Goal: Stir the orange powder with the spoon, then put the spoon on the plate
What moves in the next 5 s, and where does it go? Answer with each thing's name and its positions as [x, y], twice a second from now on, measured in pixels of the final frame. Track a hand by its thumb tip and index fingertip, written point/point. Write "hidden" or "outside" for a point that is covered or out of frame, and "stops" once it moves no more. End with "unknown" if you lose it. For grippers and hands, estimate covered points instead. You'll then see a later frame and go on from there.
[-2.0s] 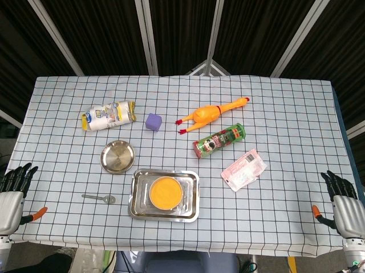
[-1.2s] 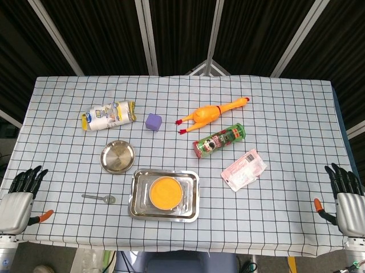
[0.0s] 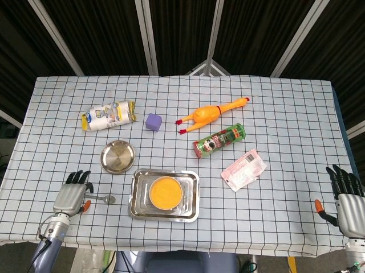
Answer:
small metal spoon: [100, 198] [100, 198] [100, 199] [101, 199] [106, 194] [123, 180] [154, 186] [157, 188] stops
left robot hand: [90, 201]/[92, 192] [93, 201]/[95, 194] [94, 200]/[95, 196] [94, 200]/[95, 196] [99, 194]/[99, 191] [115, 180]/[117, 176] [146, 185]/[148, 179] [150, 192]/[155, 174] [141, 184]/[148, 157] [135, 188]/[141, 171] [142, 191]/[147, 178]

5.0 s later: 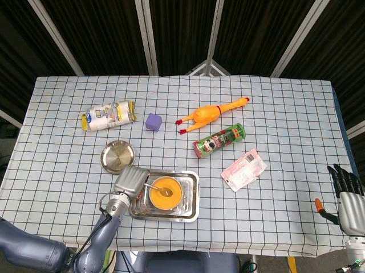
small metal spoon: [157, 188] [157, 189] [157, 189] [157, 189] [157, 189] [158, 188] [158, 183] [156, 180] [159, 185] [156, 189] [161, 190]
left robot hand: [142, 192]/[147, 179] [145, 192]/[150, 180] [147, 192]/[152, 180] [147, 192]/[152, 180] [147, 191]/[152, 180] [147, 190]/[153, 179] [149, 184]/[156, 173] [153, 179]/[163, 167] [157, 183]/[169, 172] [154, 187]/[165, 179] [159, 188]/[171, 179]

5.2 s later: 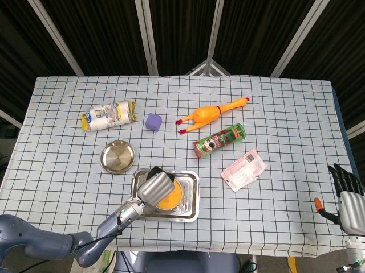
robot's left hand: [159, 182] [162, 181] [153, 183] [158, 184] [160, 179] [158, 175] [164, 179] [158, 181] [152, 180] [161, 176] [165, 178]

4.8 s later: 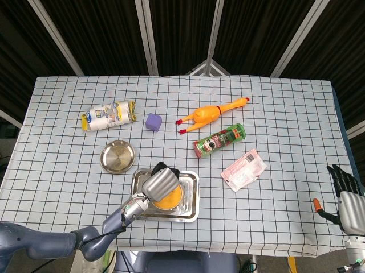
small metal spoon: [168, 185] [169, 191] [163, 191] [158, 187] [155, 186] [152, 181] [123, 158] [109, 154] [109, 155] [107, 159] [105, 161]
left robot hand: [167, 184]/[179, 173] [167, 188]/[179, 180] [160, 189]/[171, 181] [155, 184]/[167, 176] [153, 183]/[166, 177] [149, 179]/[163, 172] [116, 156]/[122, 149] [100, 151]/[103, 140] [102, 153]/[106, 143] [101, 156]/[105, 143] [88, 166]/[91, 145]

